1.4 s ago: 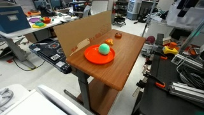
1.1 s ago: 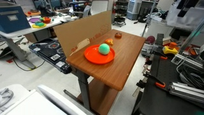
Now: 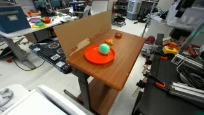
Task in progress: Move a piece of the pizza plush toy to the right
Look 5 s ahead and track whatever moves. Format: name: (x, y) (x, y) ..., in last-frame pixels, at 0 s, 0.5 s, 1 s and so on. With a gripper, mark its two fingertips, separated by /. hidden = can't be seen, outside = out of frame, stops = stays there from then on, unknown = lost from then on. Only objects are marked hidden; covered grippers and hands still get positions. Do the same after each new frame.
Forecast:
pizza slice plush toy: (109, 42) (109, 42) (109, 42) (109, 42) (109, 42) (109, 42) (109, 42) (115, 41) (125, 38) (133, 36) (133, 39)
gripper: (178, 9)/(178, 16) (158, 6)/(153, 10) (136, 13)/(128, 15) (123, 26)/(114, 30) (118, 35)/(109, 38) (115, 40)/(106, 44) (111, 40)/(106, 43) (116, 40)/(111, 43) (130, 38)/(125, 40) (137, 35)/(132, 37) (137, 38)/(132, 40)

